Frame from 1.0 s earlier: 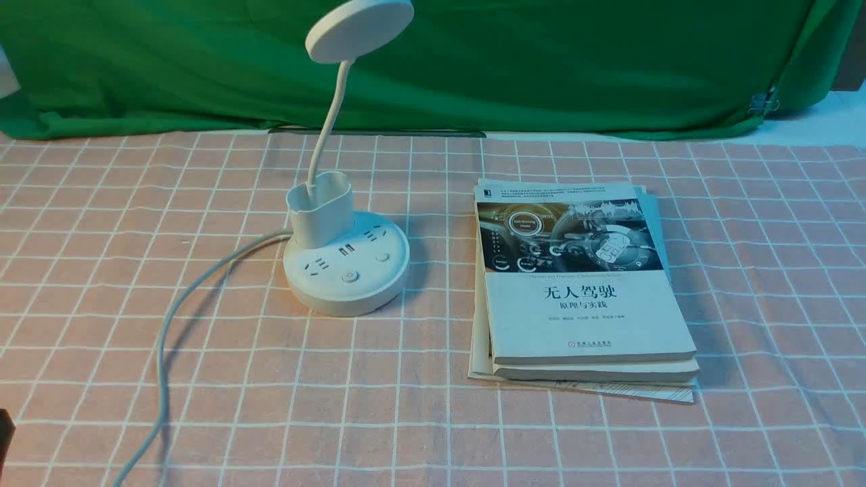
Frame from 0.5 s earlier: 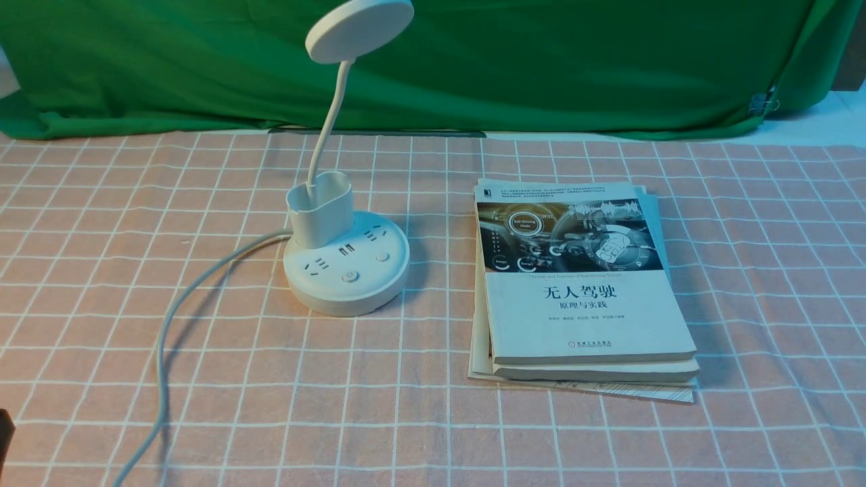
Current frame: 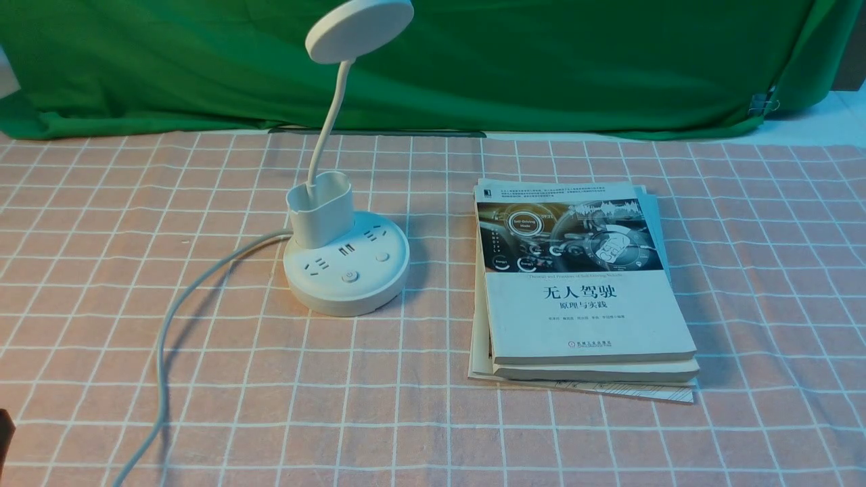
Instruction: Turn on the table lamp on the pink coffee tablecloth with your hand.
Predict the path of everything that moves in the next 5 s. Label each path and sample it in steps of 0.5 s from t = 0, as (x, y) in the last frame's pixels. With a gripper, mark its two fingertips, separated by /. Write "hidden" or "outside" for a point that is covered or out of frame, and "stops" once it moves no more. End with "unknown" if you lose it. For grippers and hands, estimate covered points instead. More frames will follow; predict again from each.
robot's left gripper: outside outside outside (42, 207)/(43, 207) (362, 281)/(364, 282) (389, 243)/(391, 244) (384, 251)/(386, 251) (384, 241)/(385, 241) (362, 311)/(364, 311) (193, 285)/(196, 286) (82, 320)/(86, 322)

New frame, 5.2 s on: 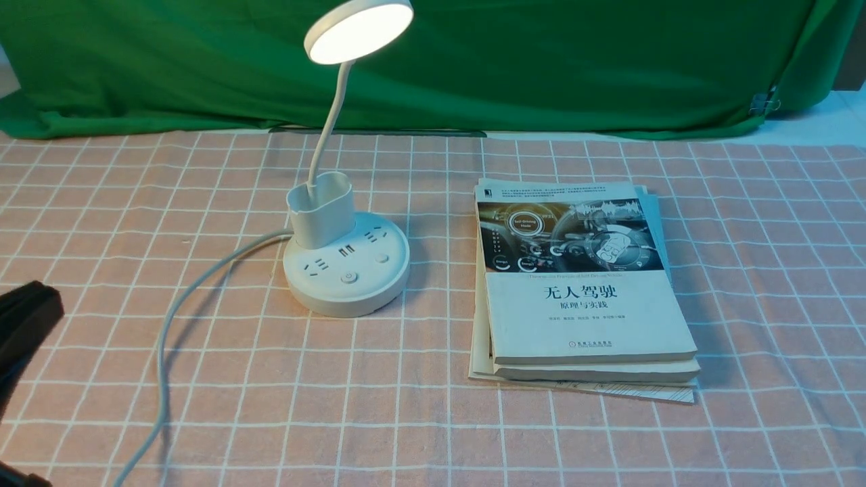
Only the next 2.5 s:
robot's left gripper: (39, 299)/(43, 301) outside (21, 442)/(25, 442) stops

